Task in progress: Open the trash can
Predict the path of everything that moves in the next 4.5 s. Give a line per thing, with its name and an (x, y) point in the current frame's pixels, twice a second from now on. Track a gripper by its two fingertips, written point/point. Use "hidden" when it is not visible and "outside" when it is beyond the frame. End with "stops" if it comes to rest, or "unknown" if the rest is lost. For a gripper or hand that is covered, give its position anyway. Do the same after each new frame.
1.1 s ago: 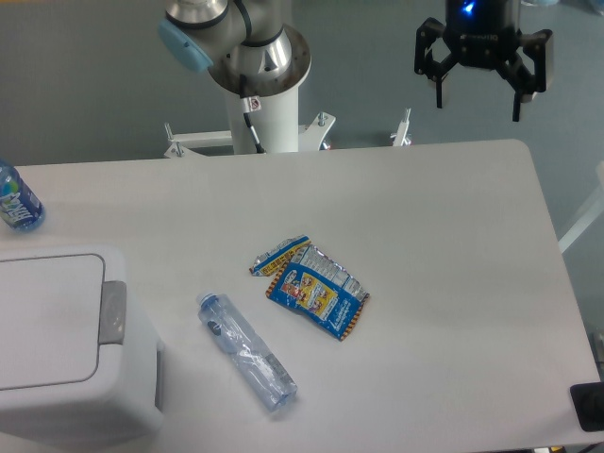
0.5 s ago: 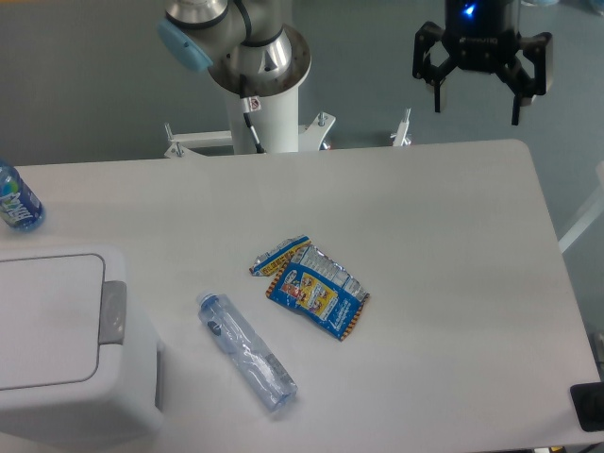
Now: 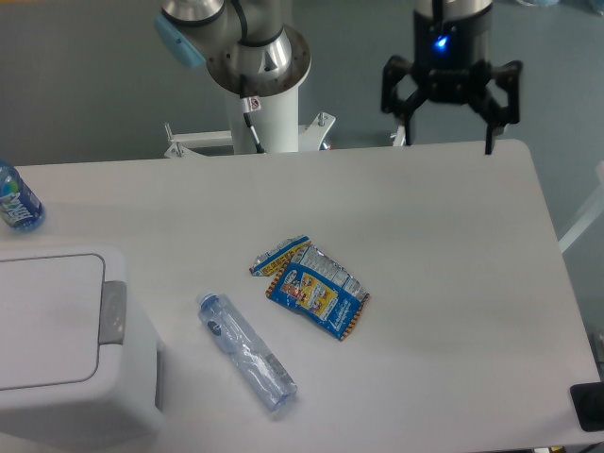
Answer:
gripper: (486, 150)/(413, 142) (409, 188)/(334, 190) (297, 260)/(219, 266) (226, 287)/(146, 289) (198, 302)/(119, 302) (196, 307)/(118, 307) (197, 308)/(119, 309) (193, 313)/(116, 313) stops

